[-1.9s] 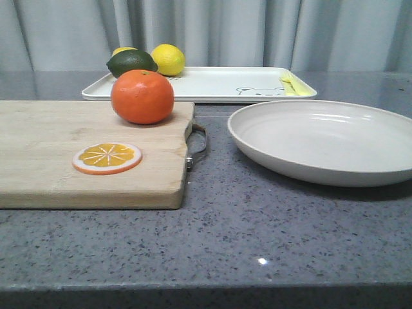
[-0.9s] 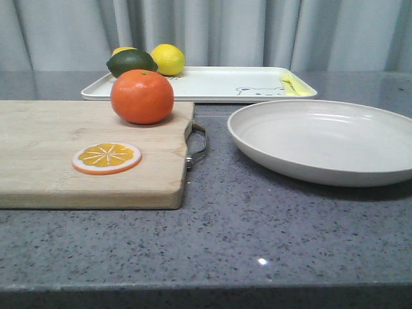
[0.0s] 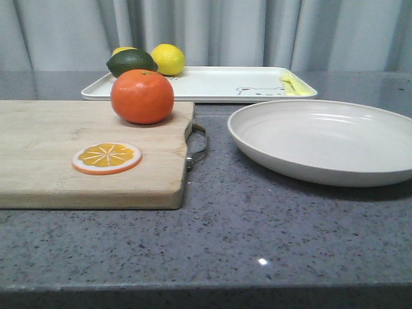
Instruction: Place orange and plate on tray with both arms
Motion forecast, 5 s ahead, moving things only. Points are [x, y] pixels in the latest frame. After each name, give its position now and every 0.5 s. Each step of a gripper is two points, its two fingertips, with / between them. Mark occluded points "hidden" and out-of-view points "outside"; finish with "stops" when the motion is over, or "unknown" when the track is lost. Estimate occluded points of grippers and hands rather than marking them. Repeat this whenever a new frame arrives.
whole orange: [142, 97] [142, 97] [142, 97] [142, 97] [142, 97] [142, 97] [145, 98] [176, 67] [244, 48] [316, 97] [317, 115]
robot's left gripper: outside outside outside outside [98, 10]/[138, 11] [146, 63]/[182, 69] [151, 96]/[184, 103] [155, 94]/[183, 100] [258, 32]/[296, 36] [318, 95]/[360, 107] [317, 107]/[364, 122]

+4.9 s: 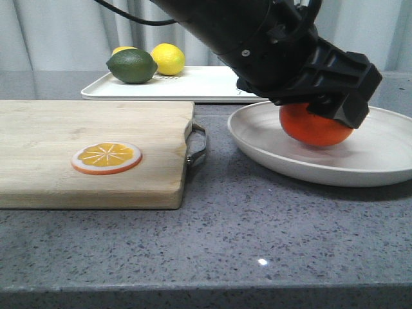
robot's left gripper: [317, 107]/[363, 122] [318, 94]/[368, 106] [264, 4]/[317, 8] outside outside/[26, 10] outside/[27, 13] stops
robot's right gripper: outside outside outside outside outside outside [386, 94]/outside [376, 122]/outside [373, 132]/outside [391, 143]/outside [391, 144]/[401, 147]

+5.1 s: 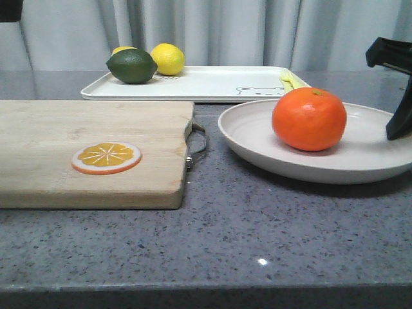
whole orange: [309, 119] [285, 55] [251, 30] [228, 32] [220, 52] [217, 61] [216, 65] [215, 68] stops
round white plate: [322, 140] [301, 74] [260, 46] [235, 46] [225, 64] [223, 73] [222, 75] [221, 78] stops
robot's right gripper: [389, 143]/[397, 146] [373, 78]/[376, 80] [326, 41]/[329, 42] [280, 53]/[283, 54] [268, 74]/[270, 75] [266, 87]/[268, 88] [265, 87]/[267, 88] [258, 78]/[272, 88] outside outside outside

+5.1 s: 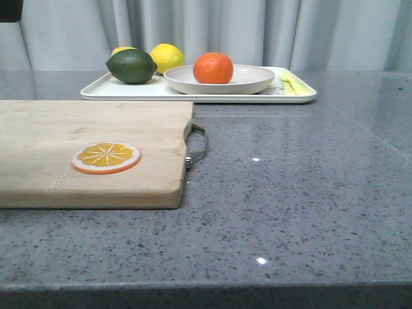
robot's left gripper: outside/[27, 14] outside/[27, 14] [1, 11]/[7, 11] [4, 11]/[4, 11] [4, 11]/[4, 11] [1, 10]/[1, 10] outside outside stops

